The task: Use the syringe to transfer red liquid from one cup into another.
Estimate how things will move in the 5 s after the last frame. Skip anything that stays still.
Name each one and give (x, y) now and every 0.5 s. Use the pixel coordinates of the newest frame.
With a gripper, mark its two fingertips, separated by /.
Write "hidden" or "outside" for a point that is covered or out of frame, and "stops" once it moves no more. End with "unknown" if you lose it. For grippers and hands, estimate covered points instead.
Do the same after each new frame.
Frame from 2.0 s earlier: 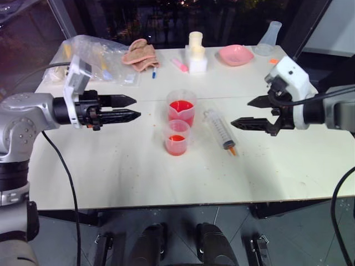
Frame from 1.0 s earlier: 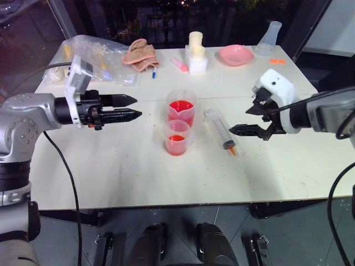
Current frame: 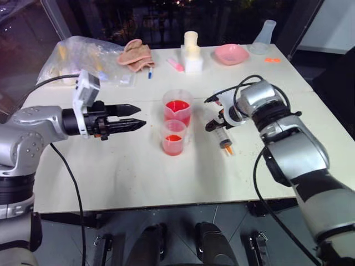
clear syringe with orange tip: (218, 131) (218, 128) (223, 101) (214, 25) (182, 55) (168, 79) (169, 83) (169, 83) stops
left gripper: (146, 122)/(141, 110) (145, 121)/(139, 108) (144, 100)/(138, 87) (143, 44)/(137, 33) (138, 25)/(133, 16) (148, 72)/(143, 58) (165, 67)/(160, 55) (174, 69)/(169, 58) (174, 64)/(170, 58) (175, 64)/(172, 59) (176, 62)/(173, 58)
right gripper: (206, 129)/(225, 119) (205, 125)/(219, 119) (210, 94)/(224, 90) (206, 7)/(223, 7) (171, 43)/(192, 43) (156, 70)/(175, 68) (157, 75)/(175, 72) (158, 76)/(175, 73) (158, 76)/(176, 73) (159, 78)/(177, 75) (160, 79)/(178, 76)

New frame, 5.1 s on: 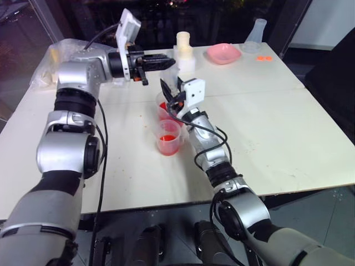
clear syringe with orange tip: (171, 85) (171, 82) (170, 82) (170, 84) (175, 75) (174, 63) (173, 61) (171, 84) (170, 87) (169, 90) (169, 92)
left gripper: (176, 62)/(173, 58) (176, 56)/(173, 52) (176, 56)/(172, 51) (170, 62)/(164, 55) (142, 64)/(137, 57) (132, 70)/(127, 64) (146, 68)/(141, 63) (157, 62)/(153, 56) (163, 59)/(158, 53) (168, 57)/(163, 50) (171, 57)/(166, 51)
right gripper: (160, 79)/(178, 76) (160, 77)/(178, 75) (160, 78)/(178, 76) (159, 80)/(176, 77) (164, 73)/(182, 70) (161, 62)/(182, 58) (158, 58)/(182, 52) (157, 80)/(178, 75) (156, 83)/(177, 78) (156, 87)/(176, 81) (156, 88)/(176, 82)

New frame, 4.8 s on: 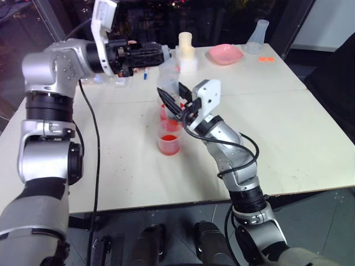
clear syringe with orange tip: (169, 91) (168, 94) (165, 97) (165, 100) (167, 99) (177, 89) (212, 69) (223, 109) (220, 125) (222, 127) (223, 127)
left gripper: (171, 55)/(166, 49) (170, 59)/(166, 53) (169, 64)/(165, 59) (169, 70)/(165, 65) (165, 75)/(162, 70) (145, 90)/(143, 84) (148, 95)/(145, 89) (152, 100)/(150, 94) (152, 104)/(149, 97) (147, 111)/(144, 104) (144, 115)/(140, 107)
right gripper: (157, 88)/(177, 81) (155, 89)/(175, 82) (151, 91)/(172, 84) (151, 93)/(171, 86) (153, 91)/(173, 85) (164, 79)/(185, 74) (201, 60)/(218, 57) (211, 103)/(224, 98) (207, 120)/(221, 114) (217, 110)/(233, 98) (217, 108)/(236, 93)

